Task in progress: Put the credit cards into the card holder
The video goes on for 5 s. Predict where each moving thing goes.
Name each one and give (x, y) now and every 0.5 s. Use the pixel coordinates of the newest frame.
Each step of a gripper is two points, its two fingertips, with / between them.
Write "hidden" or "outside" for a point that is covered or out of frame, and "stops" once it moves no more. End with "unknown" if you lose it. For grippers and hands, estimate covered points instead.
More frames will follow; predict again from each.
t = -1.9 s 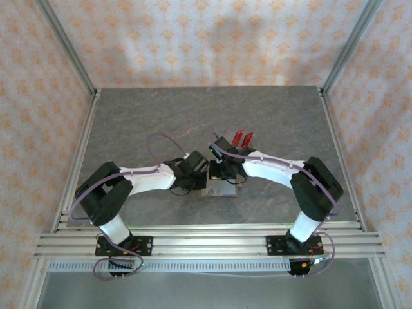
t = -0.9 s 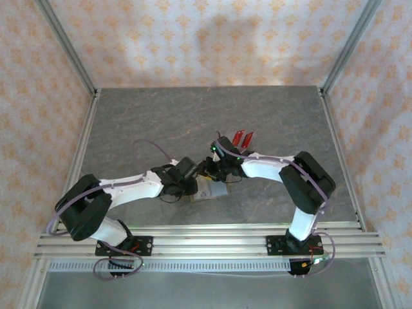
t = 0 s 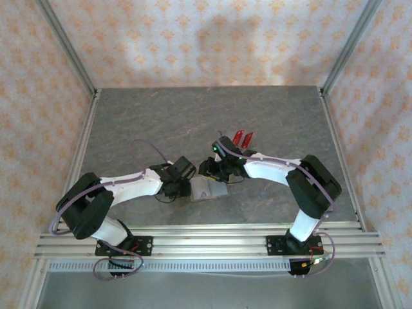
red credit card: (247, 140) (247, 140) (247, 140) (247, 140) (247, 140) (247, 140) (247, 140) (243, 143) (230, 156) (217, 169) (209, 177)
robot's left gripper: (180, 192)/(187, 191) (180, 191)/(187, 190) (176, 187)/(183, 185) (181, 185)/(189, 184) (186, 186)/(195, 185) stops
robot's right gripper: (200, 173)/(207, 176) (197, 170)/(206, 173) (200, 181)/(201, 182) (202, 175)/(206, 176) (250, 138)/(257, 141) (250, 139)/(254, 141) (250, 137)/(250, 137) (252, 132)/(252, 132) (233, 152)/(233, 152) (217, 173)/(217, 173) (212, 174)/(212, 174)

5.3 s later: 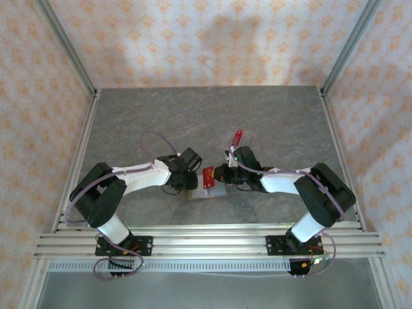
red credit card: (209, 177) (209, 176) (210, 175) (210, 175) (210, 176) (210, 180) (209, 184) (207, 186) (203, 187) stops
robot's right gripper: (213, 174)/(213, 174) (214, 173)/(214, 173) (215, 172)/(215, 172) (215, 172)/(215, 172) (215, 173)/(215, 173) (215, 178)/(215, 178) (216, 184)/(216, 184) (213, 184)/(213, 184) (207, 185)/(207, 185) stops

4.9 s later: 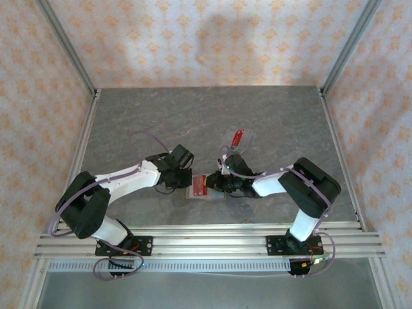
open card holder with clear sleeves: (206, 187) (206, 187) (205, 188) (205, 188) (205, 188) (205, 188) (206, 188) (212, 187) (215, 187) (216, 186) (206, 190)
robot's left gripper: (186, 183)/(186, 183) (188, 186)/(188, 186) (188, 187)/(188, 187) (188, 187)/(188, 187) (189, 187)/(189, 187) (189, 187)/(189, 187) (189, 187)/(189, 187) (196, 188)/(196, 188) (199, 188)/(199, 188) (198, 188)/(198, 188) (186, 195)/(190, 195)
robot's right gripper: (205, 183)/(206, 184) (205, 182)/(208, 183) (203, 185)/(203, 185) (201, 181)/(206, 182) (213, 179)/(218, 179) (215, 182)/(221, 181) (216, 181)/(216, 181) (219, 179)/(219, 179) (215, 179)/(215, 179) (204, 178)/(209, 179) (196, 176)/(203, 179)

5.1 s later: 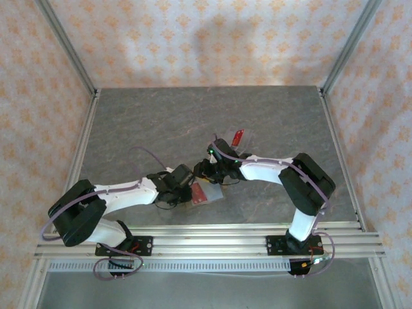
open card holder with clear sleeves: (203, 191) (203, 191) (207, 189) (209, 187) (213, 182) (215, 180) stops
red credit card: (197, 192) (197, 192) (199, 191) (202, 188) (208, 183) (211, 180) stops
robot's left gripper: (185, 196)/(188, 195) (185, 196)/(189, 196) (189, 194)/(193, 193) (190, 192)/(196, 191) (196, 185)/(202, 183) stops
robot's right gripper: (194, 175)/(201, 178) (193, 178)/(199, 181) (190, 179)/(196, 183) (189, 176)/(194, 181) (195, 169)/(202, 174) (210, 150)/(216, 153) (217, 165)/(223, 166) (222, 169)/(228, 169) (223, 169)/(228, 169) (225, 169)/(226, 169) (226, 167)/(226, 167)

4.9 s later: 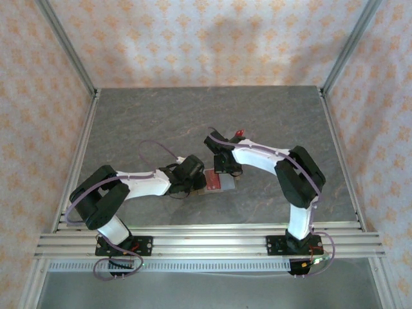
robot's left gripper: (198, 183)/(203, 182) (198, 183)/(203, 182) (192, 187)/(199, 185) (194, 184)/(195, 184) (197, 184)/(198, 184) (193, 186)/(195, 185) (182, 184)/(190, 183) (194, 175)/(204, 174) (194, 182)/(204, 181) (192, 184)/(202, 184) (192, 185)/(201, 184)
robot's right gripper: (227, 169)/(227, 169) (217, 167)/(217, 167) (211, 172)/(211, 172) (206, 171)/(206, 171) (199, 171)/(204, 173) (193, 168)/(199, 172) (204, 161)/(209, 163) (242, 138)/(245, 140) (242, 136)/(246, 138) (242, 138)/(244, 138) (237, 136)/(241, 137)

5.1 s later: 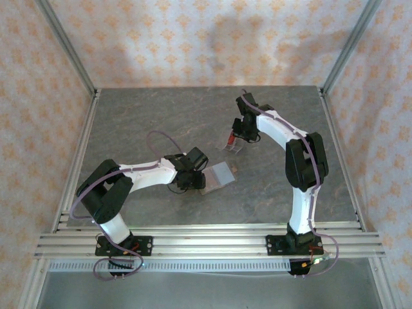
red credit card: (232, 136) (228, 136) (228, 136) (227, 136) (225, 135) (224, 141) (224, 150) (224, 153) (224, 152) (224, 149) (228, 146)
clear acrylic card stand: (232, 140) (228, 140) (228, 140) (227, 139) (225, 138) (224, 144) (224, 153) (223, 157) stops
robot's left gripper: (192, 185)/(201, 184) (192, 185)/(201, 184) (192, 184)/(201, 183) (186, 176)/(195, 174) (184, 172)/(194, 170) (183, 171)/(193, 169) (188, 165)/(198, 164) (203, 158)/(213, 156) stops
robot's right gripper: (236, 136)/(241, 137) (232, 134)/(236, 136) (230, 134)/(233, 136) (231, 134)/(235, 136) (229, 136)/(230, 137) (229, 140)/(229, 140) (229, 152)/(229, 152) (228, 153)/(228, 153) (226, 150)/(226, 150) (228, 148)/(228, 148) (234, 144)/(234, 144)

